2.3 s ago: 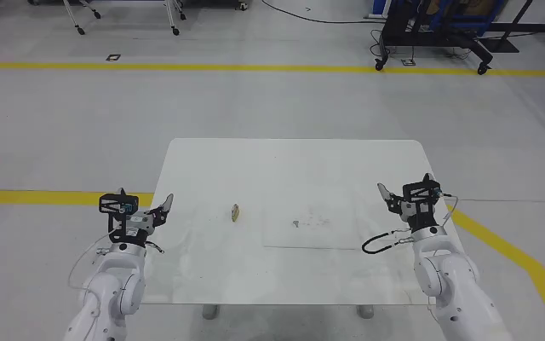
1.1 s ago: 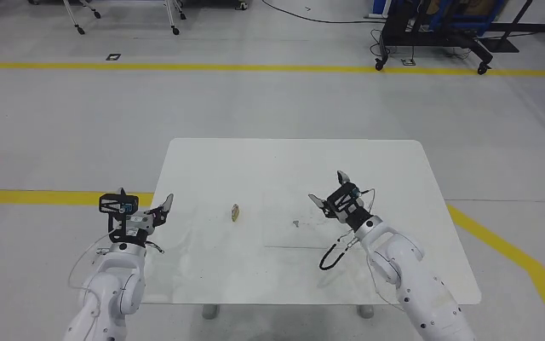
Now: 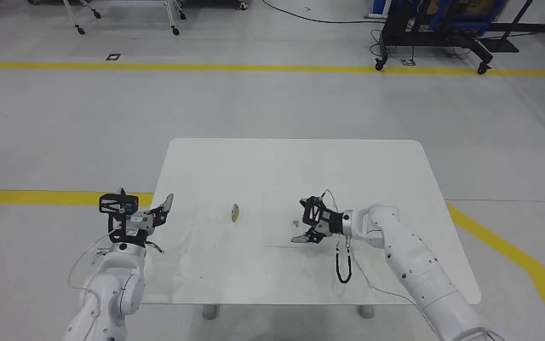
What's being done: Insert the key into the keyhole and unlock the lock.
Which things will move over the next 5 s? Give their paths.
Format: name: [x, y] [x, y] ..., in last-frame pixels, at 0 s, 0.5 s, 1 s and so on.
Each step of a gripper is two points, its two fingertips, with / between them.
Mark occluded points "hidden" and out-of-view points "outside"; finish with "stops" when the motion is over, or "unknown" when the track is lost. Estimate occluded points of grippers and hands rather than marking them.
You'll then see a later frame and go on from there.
small silver key: [296, 223] [296, 223] [297, 226] [297, 225] hidden hidden hidden hidden hidden hidden [317, 195]
robot's left gripper: [122, 189]/[177, 195] [122, 189]/[177, 195] [122, 189]/[177, 195] [122, 189]/[177, 195] [122, 189]/[177, 195] [123, 189]/[178, 195] [217, 176]/[254, 214] [254, 186]/[277, 226] [254, 176]/[282, 215] [245, 171]/[280, 208] [244, 171]/[281, 207]
robot's right gripper: [293, 243]/[302, 201] [289, 235]/[296, 206] [292, 228]/[296, 212] [293, 233]/[295, 221] [295, 221]/[295, 221] [295, 218]/[295, 218] [291, 224]/[291, 224] [294, 219]/[294, 219] [306, 213]/[306, 213] [307, 203]/[308, 203] [317, 191]/[317, 190]

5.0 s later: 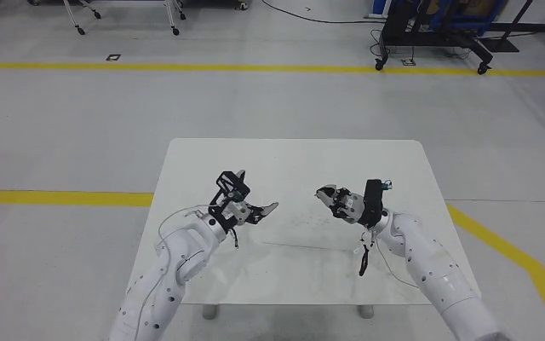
small silver key: [317, 195] [301, 193] [285, 191] [275, 191] stops
robot's left gripper: [244, 171]/[281, 207] [259, 178]/[261, 201] [264, 184]/[264, 194] [270, 187]/[271, 194] [272, 190]/[272, 191] stops
robot's right gripper: [317, 191]/[317, 190] [294, 187]/[294, 187] [280, 183]/[280, 182] [274, 185]/[274, 185] [273, 185]/[273, 185] [273, 186]/[273, 186] [273, 186]/[273, 186] [272, 187]/[272, 187] [271, 188]/[271, 187] [271, 189]/[272, 185] [276, 186]/[276, 182]

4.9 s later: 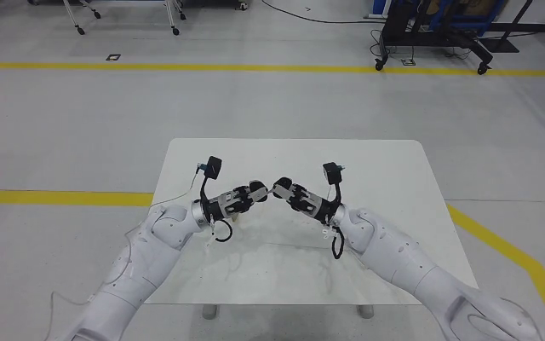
small silver key: [273, 190] [274, 191] [274, 192] [275, 192] [275, 192] [278, 203] [283, 216] [287, 216] [290, 211] [301, 199] [325, 175]
robot's left gripper: [268, 188]/[268, 189] [269, 190]/[269, 190] [268, 187]/[269, 190] [272, 186]/[274, 197] [274, 191]/[274, 192] [274, 203]/[275, 203] [282, 215]/[282, 215] [283, 217]/[283, 217] [283, 217]/[283, 217] [270, 198]/[272, 219] [255, 185]/[264, 214]
robot's right gripper: [274, 187]/[275, 183] [276, 185]/[276, 185] [278, 186]/[278, 186] [277, 187]/[277, 187] [278, 186]/[278, 186] [284, 210]/[284, 203] [291, 228]/[288, 219] [288, 224]/[286, 217] [285, 220]/[285, 220] [311, 189]/[311, 189] [331, 172]/[331, 172]

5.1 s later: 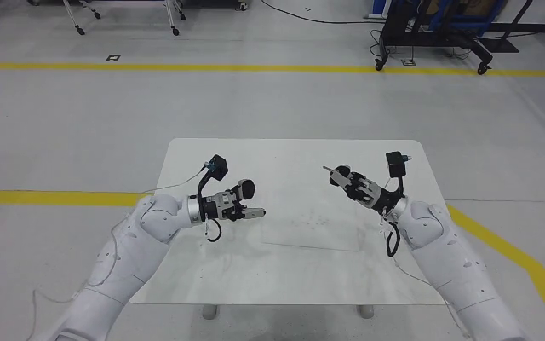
robot's left gripper: [255, 185]/[264, 214] [255, 185]/[264, 214] [255, 185]/[264, 214] [255, 185]/[264, 214] [255, 185]/[264, 214] [222, 172]/[244, 203] [219, 195]/[246, 226] [224, 195]/[248, 219] [234, 201]/[245, 212] [240, 206]/[240, 206] [236, 203]/[243, 210]

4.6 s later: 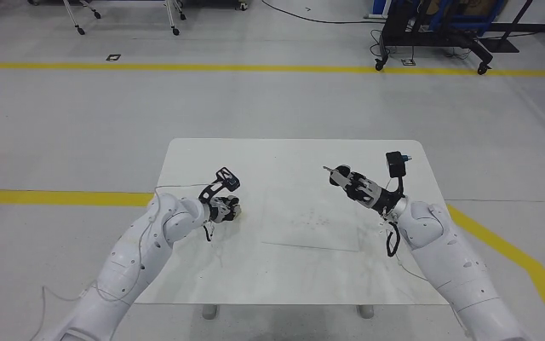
small silver key: [330, 170] [330, 170] [330, 170] [330, 170] [320, 178] [317, 178] [302, 178] [313, 180] [312, 183] [309, 193] [308, 190]
brass padlock: [236, 213] [236, 213] [236, 214] [239, 206] [252, 191] [262, 185] [267, 188] [284, 175] [286, 175] [292, 175] [291, 178]
robot's left gripper: [240, 206]/[240, 206] [234, 202]/[245, 213] [238, 209]/[238, 209] [242, 197]/[243, 198] [253, 186]/[254, 186] [267, 177]/[267, 177] [271, 183]/[271, 183] [287, 171]/[287, 171] [284, 171]/[284, 171] [294, 169]/[294, 169] [292, 173]/[292, 172]
robot's right gripper: [331, 172]/[331, 172] [331, 172]/[331, 172] [331, 172]/[331, 172] [331, 172]/[331, 172] [321, 182]/[321, 181] [318, 179]/[318, 179] [304, 179]/[304, 179] [315, 181]/[315, 181] [310, 185]/[310, 185] [309, 194]/[309, 194] [304, 190]/[304, 190]

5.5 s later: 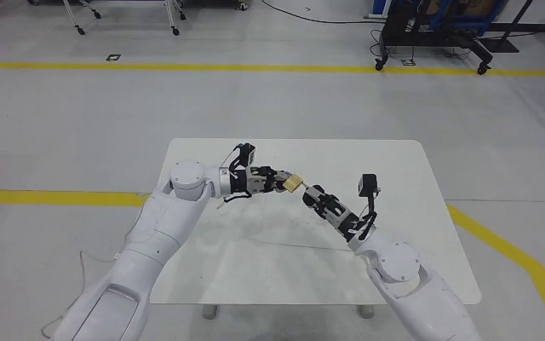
small silver key: [307, 188] [306, 186] [303, 189] [306, 196] [315, 184] [304, 175] [300, 190] stops
brass padlock: [290, 181] [290, 179] [289, 178] [287, 182] [289, 191] [290, 194] [286, 182] [287, 182] stops
robot's left gripper: [292, 176]/[292, 175] [290, 175]/[290, 174] [291, 176]/[291, 176] [286, 178]/[286, 177] [290, 187]/[290, 187] [294, 188]/[294, 188] [291, 178]/[291, 177] stops
robot's right gripper: [307, 187]/[307, 187] [306, 189]/[306, 190] [303, 189]/[303, 189] [307, 198]/[307, 198] [321, 185]/[321, 185] [303, 177]/[302, 177] [297, 192]/[297, 192] [297, 197]/[297, 197] [298, 194]/[298, 194] [297, 191]/[297, 191] [298, 188]/[298, 188]

